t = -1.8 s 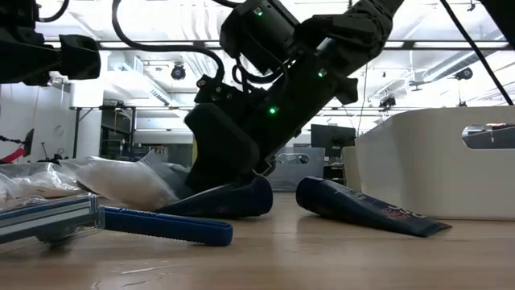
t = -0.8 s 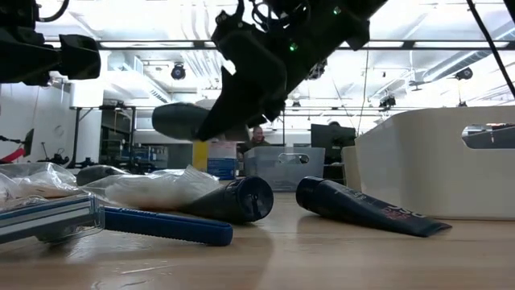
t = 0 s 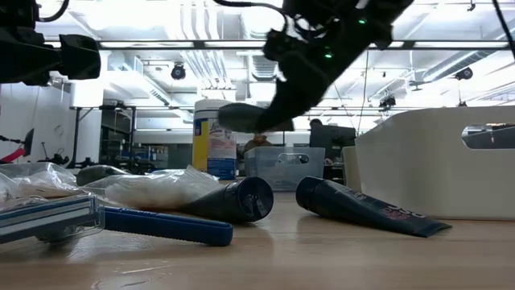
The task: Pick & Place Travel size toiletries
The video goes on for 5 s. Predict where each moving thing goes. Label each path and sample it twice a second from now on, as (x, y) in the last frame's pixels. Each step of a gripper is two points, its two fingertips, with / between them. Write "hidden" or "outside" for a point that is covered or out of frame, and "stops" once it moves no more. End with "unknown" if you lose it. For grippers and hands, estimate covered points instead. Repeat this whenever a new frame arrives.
grey-green tube: (254, 118) (294, 122) (334, 126) (358, 128) hidden hidden hidden hidden hidden hidden hidden
robot's right gripper: (259, 129)/(263, 129) (311, 112)/(316, 115) (346, 126)/(354, 129) (353, 137)/(364, 140) (370, 160)/(383, 162) (381, 170)/(396, 172) (380, 167)/(396, 170) (374, 163)/(396, 168) (367, 143)/(384, 149) (365, 128)/(375, 136) (365, 103)/(370, 119)

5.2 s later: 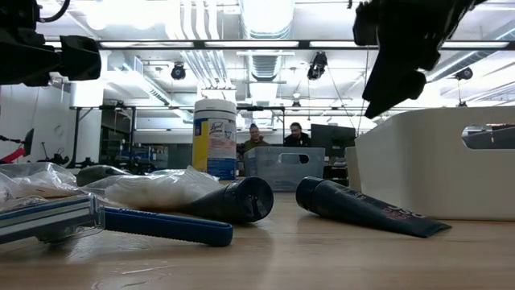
navy DSC tube: (367, 208) (367, 208) (367, 208) (367, 208) (367, 208) (358, 207) (349, 206) (345, 204) (351, 195) (355, 162) (346, 131)
white plastic bin: (445, 164) (445, 164) (448, 164) (451, 164) (455, 164) stops
robot's right gripper: (366, 99)/(367, 117) (360, 89)/(351, 112) (411, 123)/(380, 137) (414, 144)/(378, 146) (391, 133)/(356, 136) (369, 190)/(339, 184) (360, 212)/(345, 199) (357, 214)/(346, 206) (355, 193)/(352, 192) (358, 152)/(358, 152) (351, 124)/(351, 124)

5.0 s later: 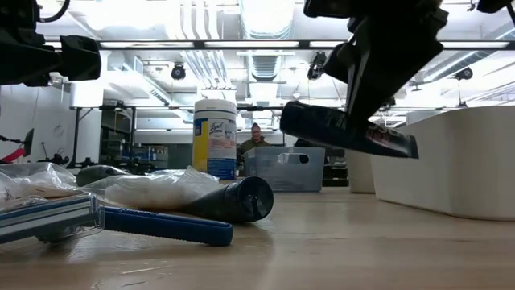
navy DSC tube: (346, 131) (315, 126) (294, 126) (265, 114) (248, 93) (232, 71) (219, 57) (209, 47) stops
robot's left gripper: (98, 73)/(60, 75) (98, 73)/(60, 75) (102, 75)/(67, 77) (103, 70)/(68, 74) (90, 23)/(43, 9) (122, 23)/(101, 1) (143, 52)/(140, 36) (176, 58)/(184, 49) (193, 66)/(205, 63) (196, 64)/(208, 58) (202, 64)/(207, 62)
robot's right gripper: (351, 124)/(351, 124) (320, 122)/(320, 122) (301, 122)/(300, 122) (270, 112)/(270, 112) (252, 99)/(252, 99) (233, 72)/(233, 72) (223, 53)/(223, 54) (212, 41)/(212, 42) stops

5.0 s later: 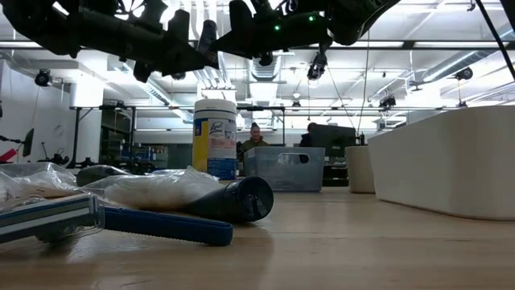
navy DSC tube: (208, 44) (196, 56) (188, 69) (195, 83) (203, 88) (207, 83) (208, 83) (208, 83) (208, 83) (206, 102) (216, 187)
robot's left gripper: (202, 64)/(207, 62) (199, 69)/(199, 69) (159, 82)/(159, 82) (159, 104)/(159, 104) (181, 93)/(181, 93) (183, 92)/(183, 92) (184, 89)/(185, 87) (170, 73)/(172, 69) (168, 81)/(170, 73) (172, 76)/(174, 68) (175, 77)/(177, 69)
robot's right gripper: (213, 44)/(213, 44) (215, 63)/(216, 63) (220, 88)/(225, 92) (208, 60)/(214, 73) (214, 70)/(218, 80) (216, 75)/(217, 79) (218, 76)/(219, 80) (226, 91)/(227, 96) (219, 78)/(220, 84) (209, 57)/(210, 65) (215, 74)/(215, 75)

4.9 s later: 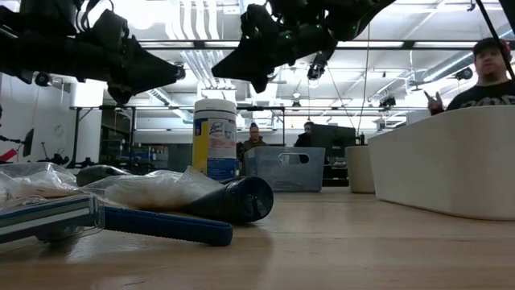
navy DSC tube: (216, 187) (216, 187) (216, 187) (216, 187) (216, 187) (216, 187) (216, 187) (216, 187) (218, 187) (223, 182) (228, 160)
translucent plastic bin: (284, 169) (284, 169) (284, 168) (285, 168) (285, 167) (298, 169) stops
robot's left gripper: (175, 77)/(177, 69) (174, 83)/(176, 76) (174, 83)/(176, 77) (174, 84)/(175, 78) (174, 87)/(174, 82) (174, 87)/(174, 82) (174, 87)/(174, 81) (174, 88)/(174, 82) (174, 89)/(174, 83) (174, 89)/(174, 84) (177, 81)/(175, 77)
robot's right gripper: (213, 70)/(213, 71) (215, 77)/(216, 81) (217, 86)/(223, 93) (216, 121)/(224, 125) (217, 167)/(226, 168) (227, 144)/(234, 145) (227, 137)/(229, 135) (222, 161)/(226, 158) (230, 190)/(235, 189) (240, 191)/(242, 190) (253, 169)/(253, 172)

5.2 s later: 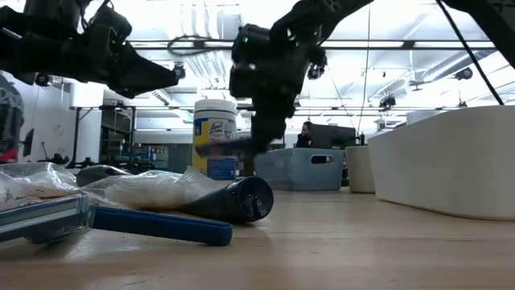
navy DSC tube: (230, 148) (240, 94) (250, 39) (262, 44) (274, 49) (286, 54) (343, 77) (382, 103) (386, 115) hidden hidden
robot's left gripper: (177, 79)/(176, 75) (184, 43)/(178, 41) (222, 39)/(218, 42) (240, 43)/(239, 44) (239, 44)/(238, 44) (269, 63)/(269, 63) (322, 89)/(322, 89) (362, 119)/(362, 119) (362, 119)/(363, 120) (349, 114)/(349, 115) (290, 95)/(290, 95)
robot's right gripper: (252, 144)/(251, 149) (266, 54)/(264, 64) (268, 38)/(265, 50) (270, 39)/(266, 51) (279, 28)/(274, 43) (313, 11)/(305, 26) (325, 6)/(321, 13) (325, 26)/(324, 29) (330, 45)/(329, 47) (330, 42)/(328, 46) (332, 44)/(329, 52)

